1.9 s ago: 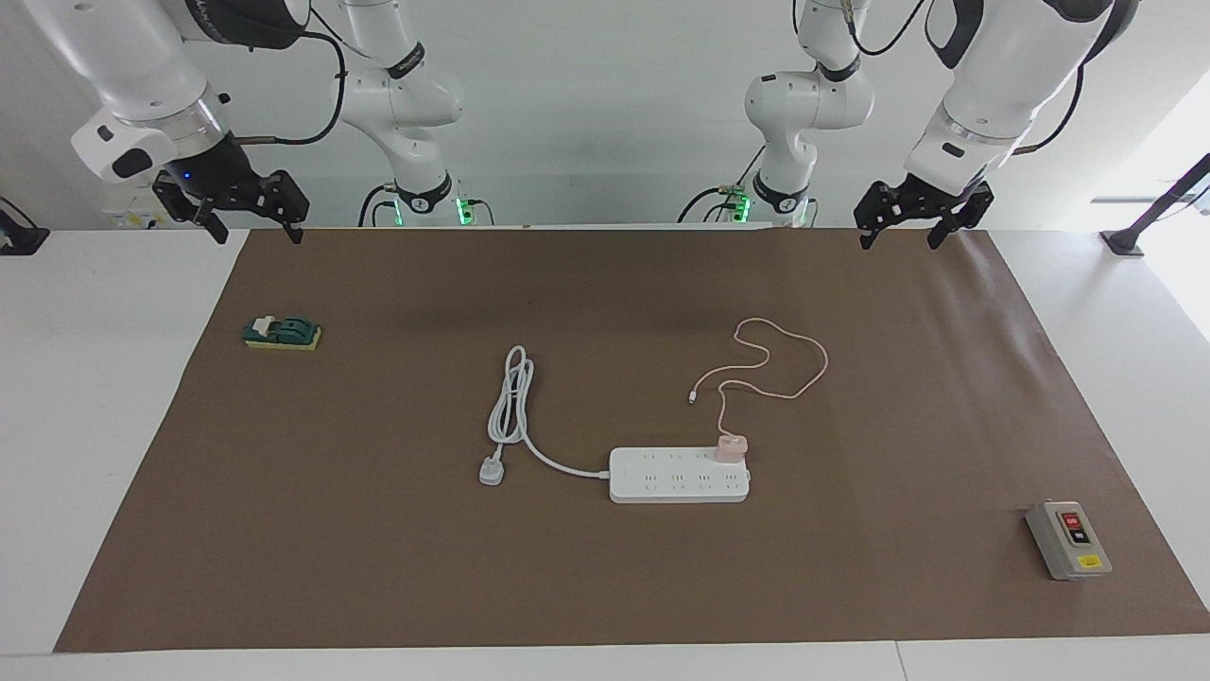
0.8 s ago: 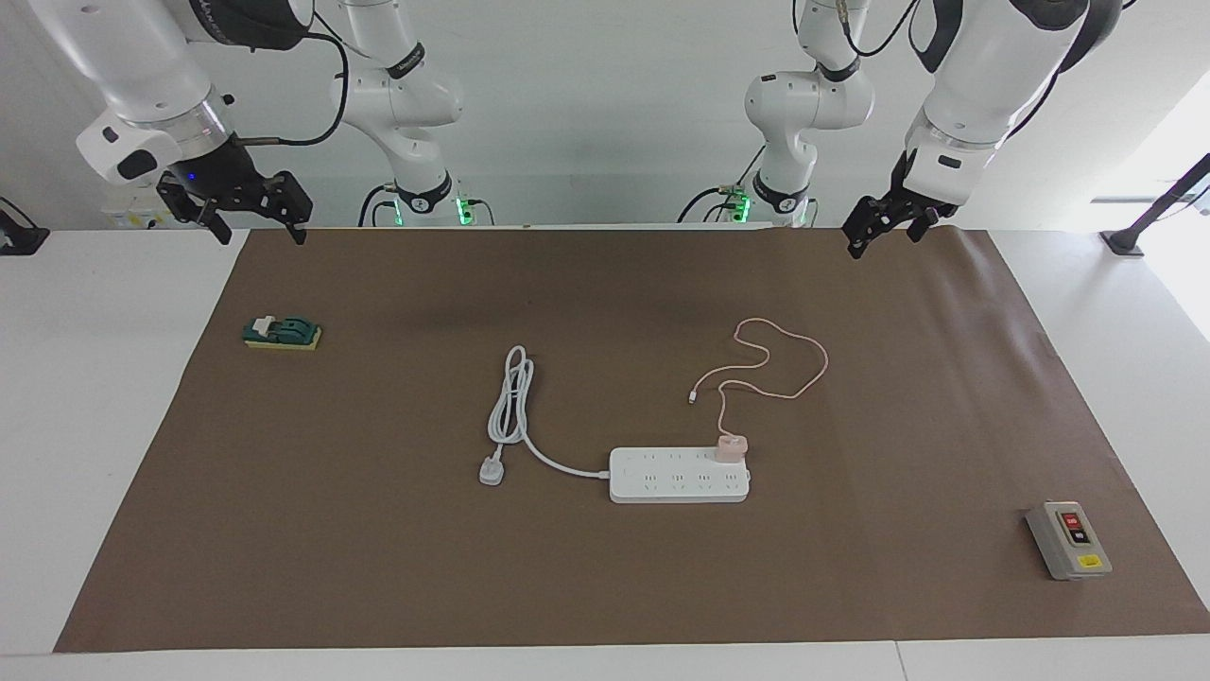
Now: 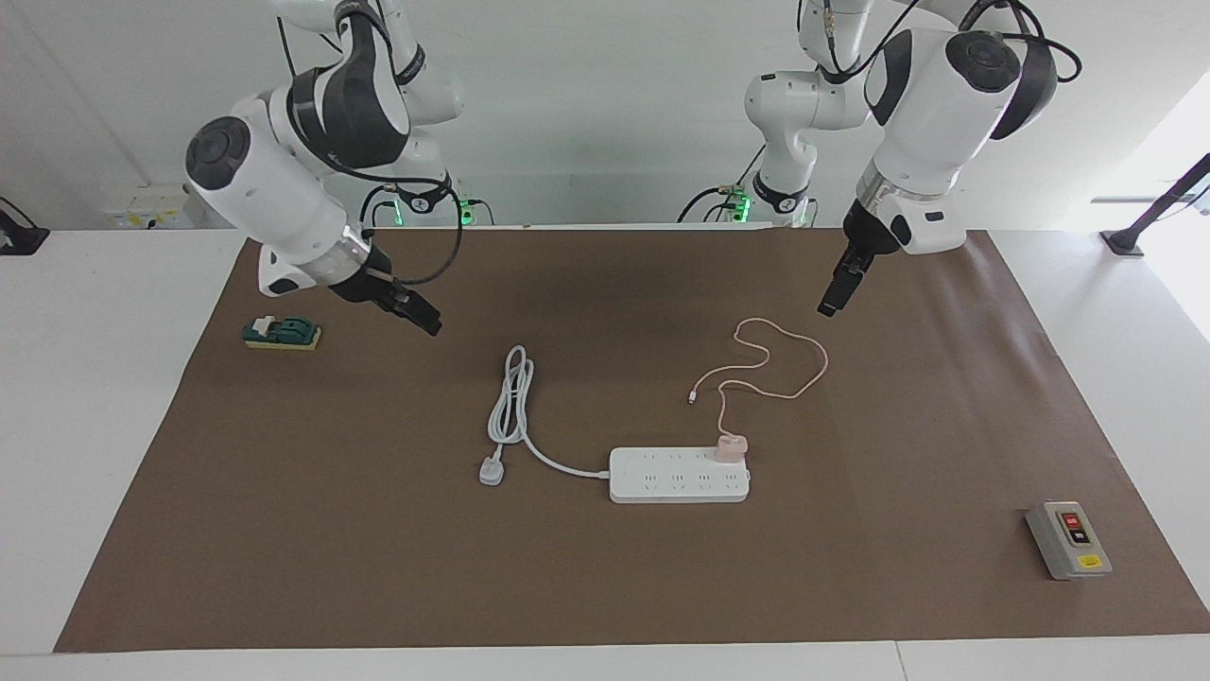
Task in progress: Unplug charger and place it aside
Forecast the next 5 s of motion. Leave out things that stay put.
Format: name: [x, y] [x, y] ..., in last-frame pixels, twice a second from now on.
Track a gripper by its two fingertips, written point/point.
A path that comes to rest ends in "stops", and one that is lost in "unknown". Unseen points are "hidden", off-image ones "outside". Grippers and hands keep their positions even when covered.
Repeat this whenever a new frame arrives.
robot's left gripper: [829, 310]/[848, 271] [805, 380]/[806, 333] [800, 442]/[790, 390] [799, 457]/[784, 406] [765, 467]/[751, 418] [754, 466]/[741, 417] [746, 465]/[733, 416] [741, 469]/[728, 420] [737, 470]/[725, 424] [734, 461]/[729, 442] [734, 461]/[729, 444]
robot's right gripper: [391, 307]/[434, 328] [504, 355]/[527, 395] [583, 407]/[592, 456] [610, 443]/[614, 497] [619, 446]/[624, 499] [623, 443]/[630, 496] stops

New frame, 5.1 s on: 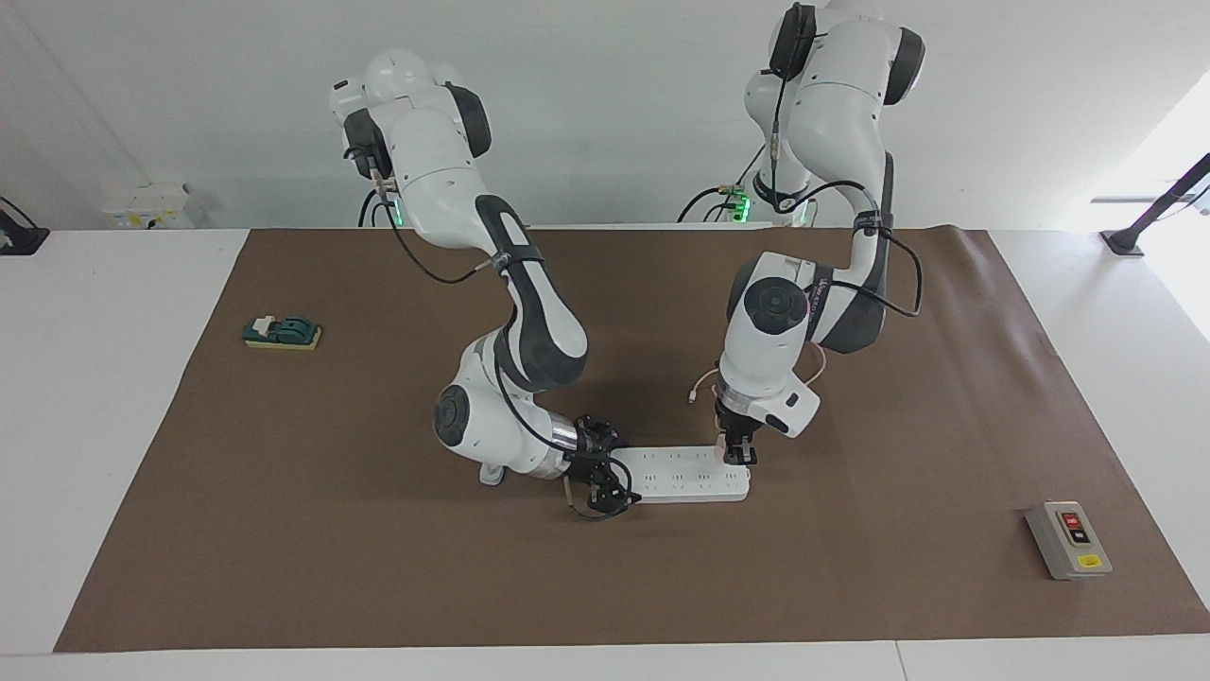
pink charger with cable: [732, 448] [732, 447] [751, 425] [779, 404] [830, 359] [881, 349] [877, 383] stops
robot's left gripper: [734, 461]/[729, 444] [734, 460]/[730, 444] [754, 438]/[751, 420] [780, 418]/[783, 402] [821, 363]/[834, 352] [869, 347]/[886, 341] [854, 351]/[897, 338] [878, 329]/[929, 317] [904, 281]/[959, 269] [890, 276]/[949, 268] [882, 265]/[941, 258]
robot's right gripper: [625, 450]/[636, 497] [625, 450]/[635, 498] [625, 450]/[635, 498] [625, 450]/[635, 498] [623, 453]/[634, 501] [616, 448]/[627, 498] [605, 423]/[615, 472] [565, 402]/[574, 452] [481, 382]/[501, 426] [374, 372]/[413, 398] [306, 355]/[359, 365]

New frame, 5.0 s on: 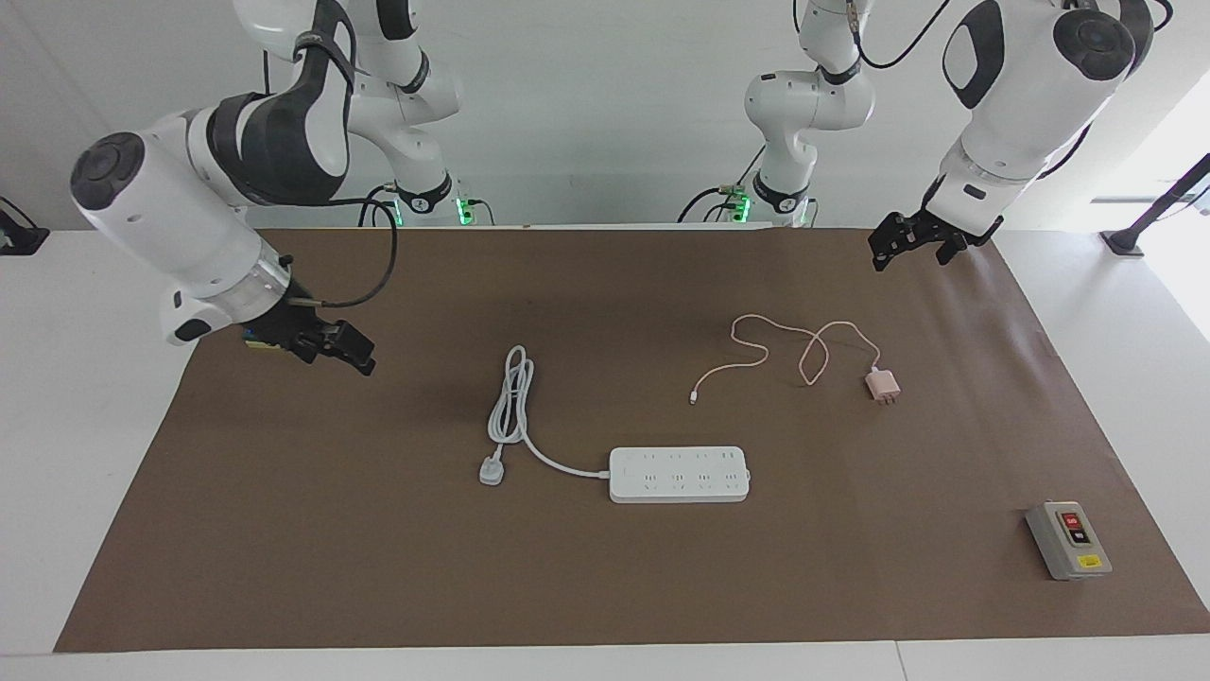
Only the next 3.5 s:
robot's right gripper: [315, 358]/[368, 368] [242, 303]/[310, 303] [234, 260]/[305, 257] [233, 245]/[304, 244] stops

